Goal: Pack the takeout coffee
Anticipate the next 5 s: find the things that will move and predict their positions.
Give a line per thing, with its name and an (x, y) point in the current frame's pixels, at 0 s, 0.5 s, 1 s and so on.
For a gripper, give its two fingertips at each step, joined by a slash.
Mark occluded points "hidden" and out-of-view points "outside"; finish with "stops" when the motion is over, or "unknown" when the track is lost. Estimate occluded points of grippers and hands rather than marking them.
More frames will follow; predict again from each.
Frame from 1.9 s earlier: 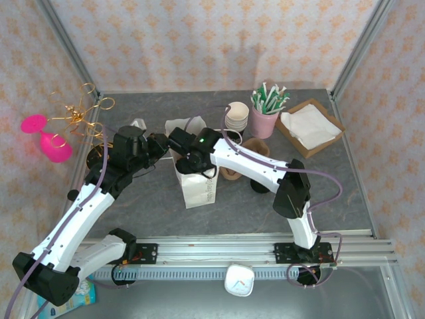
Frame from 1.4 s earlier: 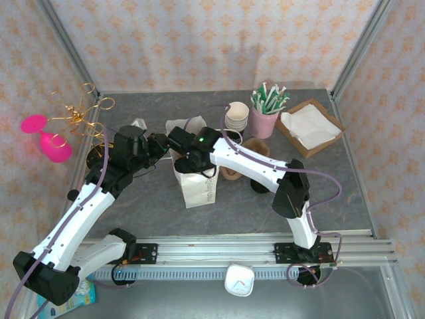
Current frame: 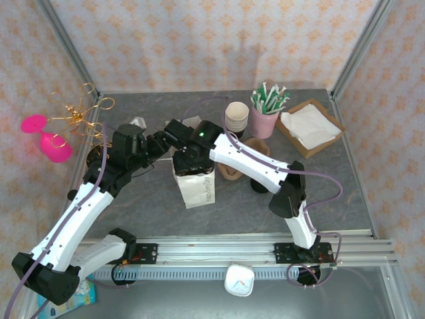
white wrapped straw: (267, 102) (267, 102) (267, 102) (267, 102) hidden (267, 102) (267, 102) (270, 98) (272, 88) (224, 104) (207, 129)
robot's left gripper: (162, 143)/(169, 137) (159, 141)/(168, 134) (157, 139)/(166, 132) (148, 126)/(160, 120) (161, 118)/(176, 115) (178, 114)/(194, 113) (178, 111)/(194, 111) (177, 111)/(193, 110) (166, 108)/(183, 107) (145, 120)/(163, 117) (137, 136)/(155, 131)
robot's right gripper: (182, 168)/(199, 165) (181, 163)/(197, 160) (180, 154)/(193, 152) (191, 127)/(204, 127) (246, 96)/(259, 101) (278, 100)/(291, 107) (277, 104)/(280, 105) (281, 100)/(281, 100) (297, 83)/(297, 83) (253, 95)/(253, 95) (221, 124)/(221, 124)

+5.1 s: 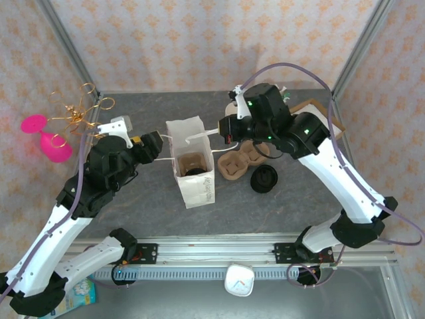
white wrapped straw: (205, 134) (203, 148) (202, 162) (201, 168) stops
white paper napkin: (310, 126) (310, 126) (310, 126) (310, 126) (310, 126) (309, 126) (308, 126) (306, 125) (308, 120) (313, 112) (311, 110)
robot's left gripper: (138, 138)/(156, 133) (143, 137)/(161, 132) (152, 133)/(169, 129) (174, 124)/(191, 123) (186, 119)/(205, 121) (187, 117)/(206, 119) (186, 118)/(205, 120) (185, 118)/(205, 120) (186, 118)/(206, 120) (185, 115)/(205, 117) (182, 110)/(203, 113)
robot's right gripper: (220, 126)/(220, 126) (196, 125)/(207, 123) (217, 104)/(235, 106) (294, 115)/(308, 131) (299, 126)/(306, 145) (294, 132)/(309, 141) (295, 142)/(305, 146) (299, 140)/(305, 142) (302, 142)/(302, 142) (316, 122)/(316, 122) (325, 98)/(325, 98)

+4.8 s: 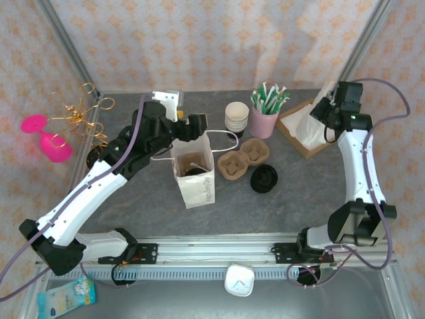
white paper napkin: (315, 115) (306, 103) (274, 96) (267, 92) (264, 90) (263, 89) (264, 89) (265, 89) (263, 86) (247, 88) (235, 98)
robot's left gripper: (182, 112)/(203, 115) (190, 109)/(211, 114) (232, 103)/(256, 119) (237, 95)/(265, 107) (224, 102)/(252, 115) (237, 87)/(266, 104) (246, 87)/(263, 97) (252, 88)/(259, 91) (249, 85)/(250, 85) (226, 74)/(226, 75) (207, 90)/(207, 90)
robot's right gripper: (321, 111)/(321, 111) (321, 88)/(321, 88) (289, 75)/(289, 75) (267, 72)/(267, 73) (269, 70)/(269, 70) (266, 70)/(266, 70) (263, 71)/(263, 71) (263, 71)/(263, 71) (266, 69)/(272, 74) (274, 94)/(289, 90) (256, 99)/(275, 91)

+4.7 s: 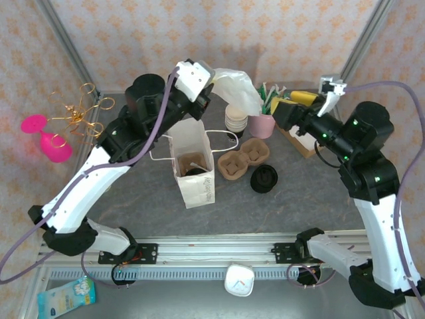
white paper napkin: (238, 90) (233, 104) (229, 119) (226, 126) (225, 128) (222, 121) (201, 112) (187, 115) (187, 126) (187, 135) (190, 138)
robot's left gripper: (211, 76)/(211, 76) (209, 97)/(210, 97) (216, 98)/(217, 99) (223, 110)/(224, 110) (224, 116)/(225, 116) (221, 112)/(225, 118) (155, 104)/(178, 116) (130, 127)/(154, 125) (129, 134)/(154, 129) (131, 136)/(156, 130) (133, 136)/(159, 130)
robot's right gripper: (272, 99)/(290, 93) (247, 115)/(264, 101) (236, 136)/(246, 112) (230, 130)/(243, 101) (228, 123)/(234, 105) (231, 116)/(231, 116) (221, 106)/(221, 106) (197, 107)/(198, 107) (195, 123)/(195, 123) (201, 127)/(201, 127) (200, 131)/(205, 131)

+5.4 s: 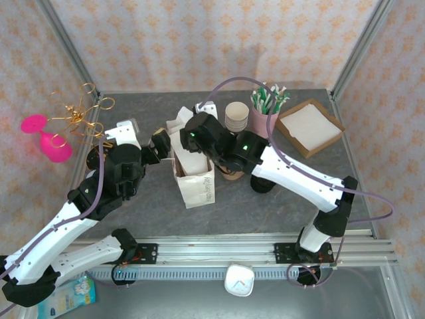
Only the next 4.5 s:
white paper napkin: (191, 143) (190, 146) (190, 153) (190, 149) stops
robot's left gripper: (134, 136)/(161, 130) (135, 136)/(161, 130) (135, 137)/(162, 131) (135, 137)/(162, 131) (133, 143)/(159, 135) (128, 160)/(154, 150) (109, 171)/(132, 158) (114, 160)/(137, 152) (119, 151)/(143, 147) (118, 149)/(142, 144)
robot's right gripper: (186, 132)/(203, 130) (191, 120)/(200, 119) (191, 132)/(197, 131) (188, 124)/(196, 122) (186, 134)/(196, 131) (246, 102)/(274, 109) (312, 150)/(332, 165) (300, 148)/(321, 159) (291, 146)/(313, 153) (289, 146)/(312, 152)

